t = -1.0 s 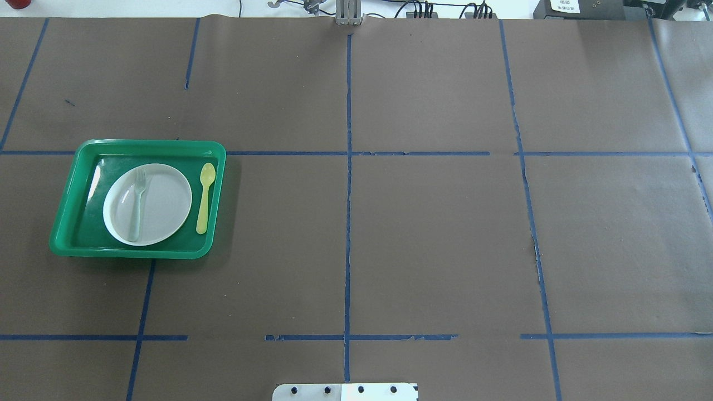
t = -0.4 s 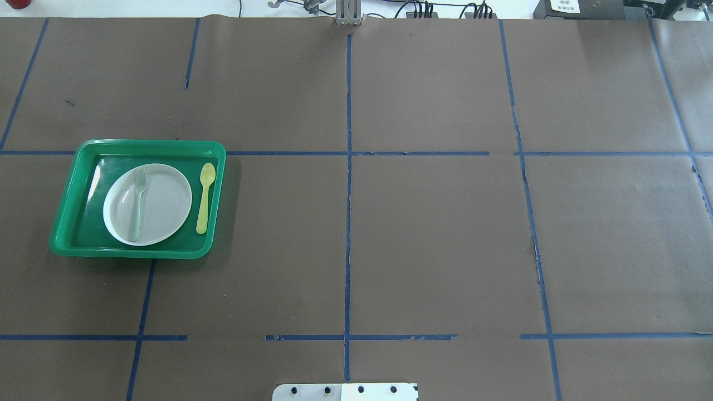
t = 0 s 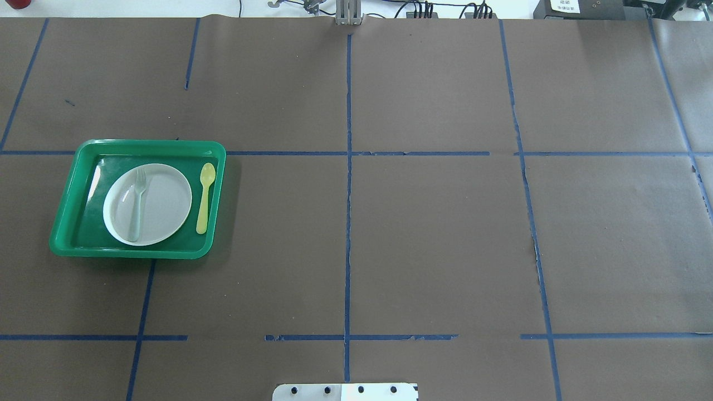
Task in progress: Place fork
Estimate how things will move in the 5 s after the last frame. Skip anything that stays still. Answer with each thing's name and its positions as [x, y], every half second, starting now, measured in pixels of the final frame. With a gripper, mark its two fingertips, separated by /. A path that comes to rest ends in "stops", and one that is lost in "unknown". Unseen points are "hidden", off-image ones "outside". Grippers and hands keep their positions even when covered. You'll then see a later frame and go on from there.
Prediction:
pale green plastic fork: [138, 205] [138, 205] [138, 205] [138, 205] [138, 205] [138, 205] [139, 205] [139, 206] [128, 208] [112, 209] [83, 203]
robot's left gripper: outside outside/[21, 139] [88, 160]/[125, 163] [117, 182]/[151, 184] [115, 187]/[146, 189] [118, 191]/[146, 193] [123, 197]/[149, 198] [128, 202]/[148, 203] [132, 205]/[136, 205] [118, 209]/[121, 210] [84, 200]/[88, 201]

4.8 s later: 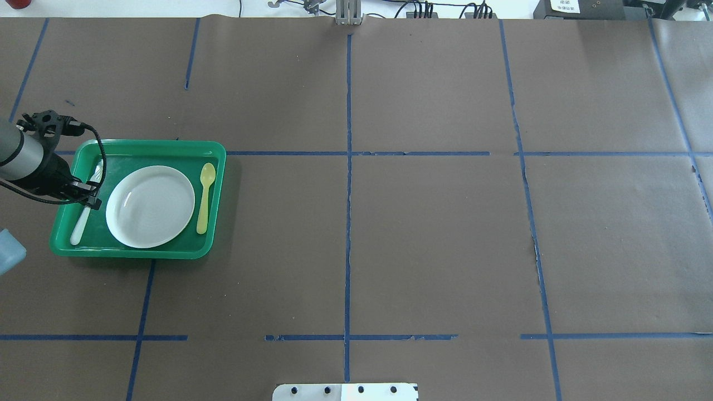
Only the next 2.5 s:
pale green plastic fork: [87, 206] [77, 197] [97, 201] stops
robot's left gripper: [94, 205]/[98, 205] [78, 195]/[82, 196] [75, 185]/[94, 189] [9, 141]/[49, 151] outside outside

